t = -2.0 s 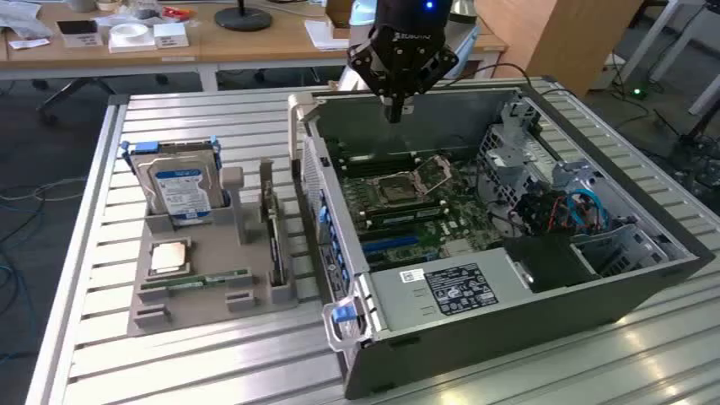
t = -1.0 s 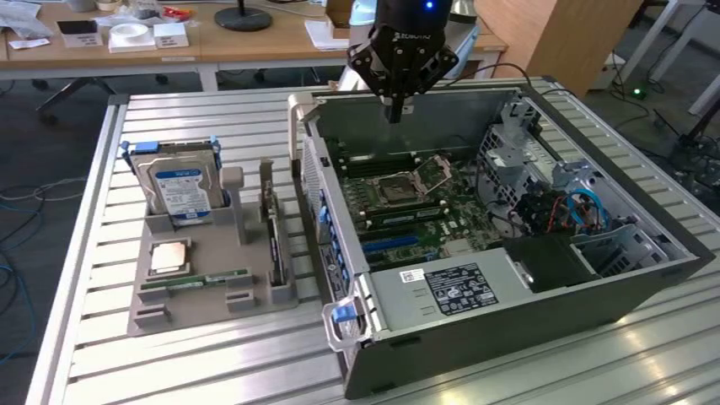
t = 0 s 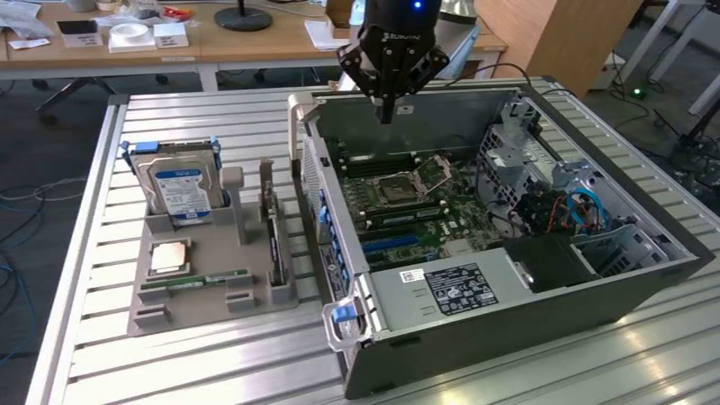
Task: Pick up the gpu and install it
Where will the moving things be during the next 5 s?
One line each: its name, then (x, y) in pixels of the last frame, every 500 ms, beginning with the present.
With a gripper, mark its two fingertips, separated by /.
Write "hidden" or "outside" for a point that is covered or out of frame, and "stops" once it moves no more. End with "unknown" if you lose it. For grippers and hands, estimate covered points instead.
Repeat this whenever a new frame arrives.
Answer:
gripper: (381, 120)/(380, 120) (371, 121)/(370, 121) (361, 122)/(360, 122) (350, 124)/(350, 124) (338, 125)/(337, 125) (325, 127)/(325, 127) (313, 128)/(313, 128) (298, 130)/(298, 130) (281, 132)/(281, 132) (276, 133)/(275, 133) (276, 137)/(276, 137)

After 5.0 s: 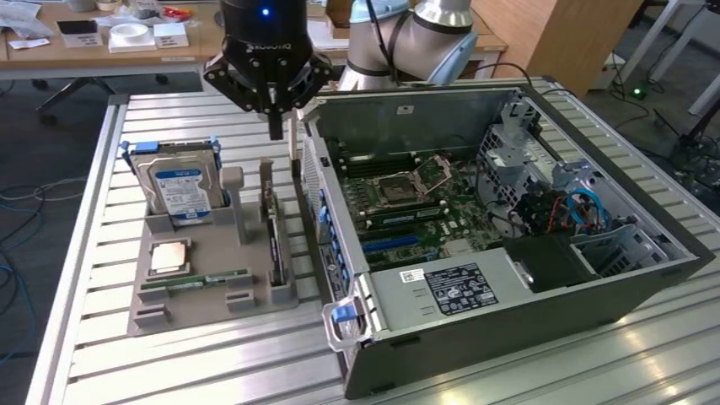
gripper: (276, 137)/(276, 137) (278, 145)/(277, 145) (279, 153)/(279, 153) (280, 158)/(279, 158) (279, 160)/(279, 160) (277, 161)/(277, 161) stops

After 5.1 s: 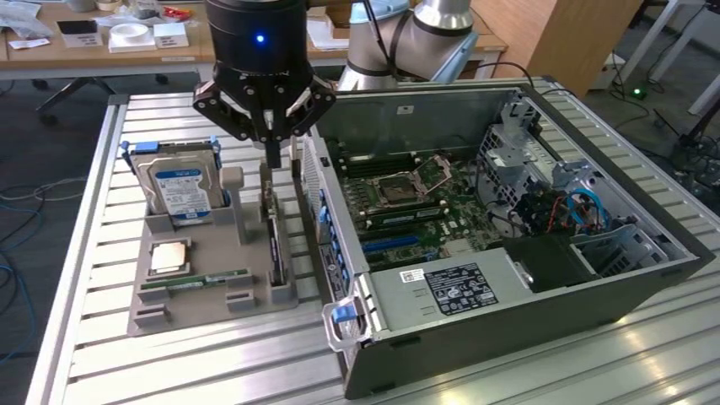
gripper: (272, 165)/(272, 165) (268, 165)/(268, 165) (268, 165)/(268, 165) (268, 165)/(268, 165) (268, 165)/(267, 165) (277, 165)/(259, 166) (285, 163)/(250, 166) (287, 163)/(247, 166) (280, 169)/(240, 172) (278, 175)/(238, 178) (278, 180)/(239, 184)

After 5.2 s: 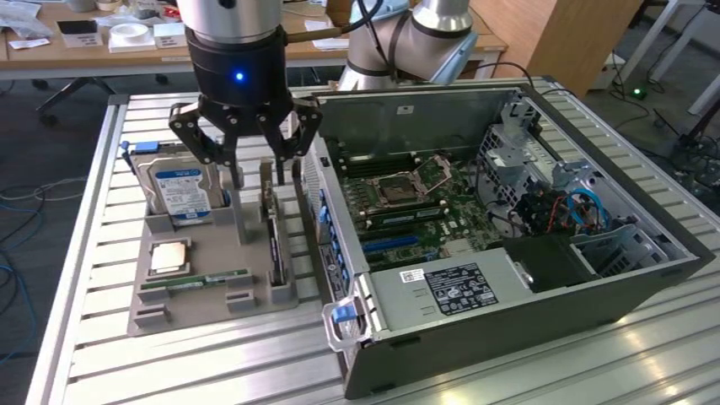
gripper: (279, 183)/(240, 186) (279, 186)/(240, 189) (279, 187)/(241, 190) (279, 190)/(241, 194) (279, 195)/(242, 199) (280, 196)/(242, 200) (282, 196)/(246, 200) (283, 198)/(246, 202) (283, 203)/(247, 207) stops

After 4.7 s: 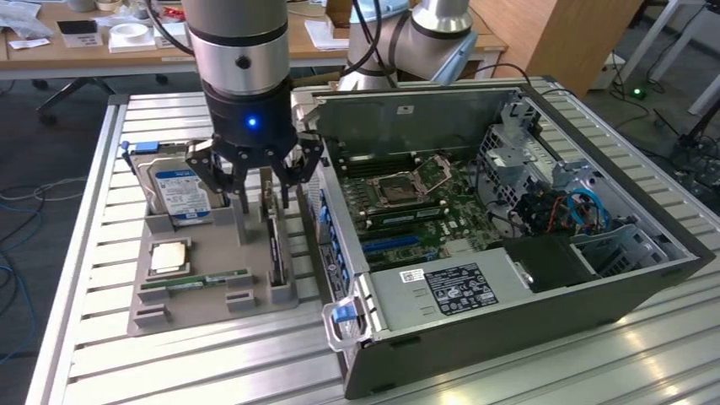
gripper: (283, 205)/(247, 210) (283, 210)/(248, 214) (283, 214)/(249, 218) (284, 218)/(250, 222) (284, 222)/(250, 226) (284, 224)/(250, 228) (286, 225)/(253, 229) (287, 229)/(254, 233) (287, 232)/(255, 236) stops

